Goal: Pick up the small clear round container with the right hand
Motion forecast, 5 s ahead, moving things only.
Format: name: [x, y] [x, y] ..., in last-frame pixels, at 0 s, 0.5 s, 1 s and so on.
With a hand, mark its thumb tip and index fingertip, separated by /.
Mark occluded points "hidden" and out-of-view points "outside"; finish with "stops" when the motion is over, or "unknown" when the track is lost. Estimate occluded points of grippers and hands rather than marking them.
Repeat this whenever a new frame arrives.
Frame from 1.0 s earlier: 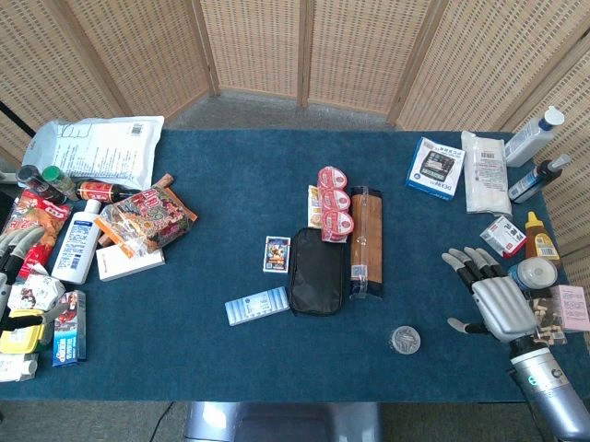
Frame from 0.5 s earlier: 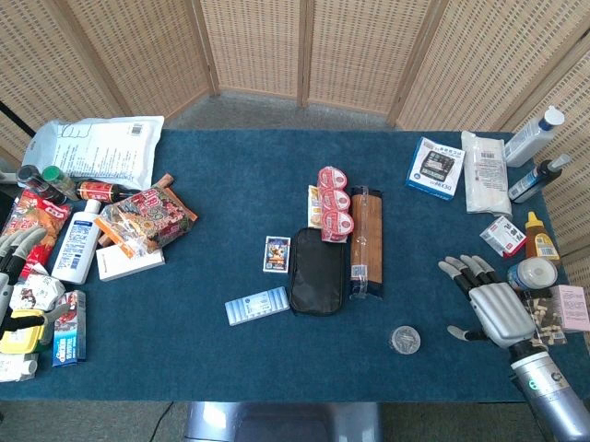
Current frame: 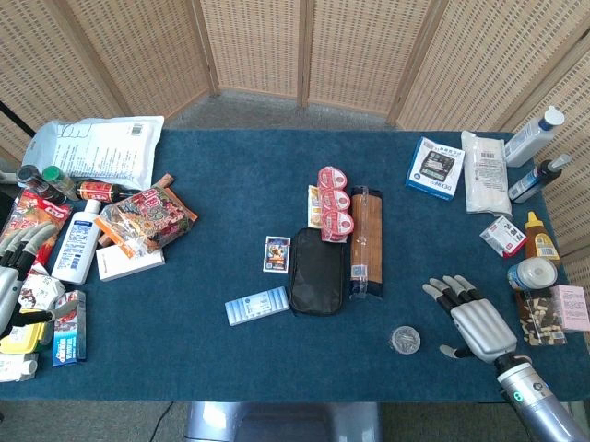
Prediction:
small clear round container: [405, 340] [405, 340] [405, 340] [403, 331] [403, 315] [404, 303] [404, 303] [404, 304] [405, 304] [409, 286] [405, 249]
left robot hand: [77, 302]/[56, 227] [75, 303]/[52, 227] [71, 303]/[48, 228] [61, 304]/[36, 231] [57, 304]/[29, 231] [54, 305]/[26, 231] [57, 304]/[30, 230] [54, 306]/[26, 231] [53, 306]/[24, 233] [55, 306]/[27, 232] [59, 308]/[31, 234]
right robot hand: [441, 347]/[423, 286] [428, 360]/[409, 300] [411, 362]/[392, 305] [401, 348]/[386, 290] [397, 330]/[384, 273] [398, 320]/[387, 264] [400, 324]/[391, 268] [398, 322]/[389, 274] [398, 319]/[393, 285] [401, 302]/[400, 272] [395, 266]/[394, 233]

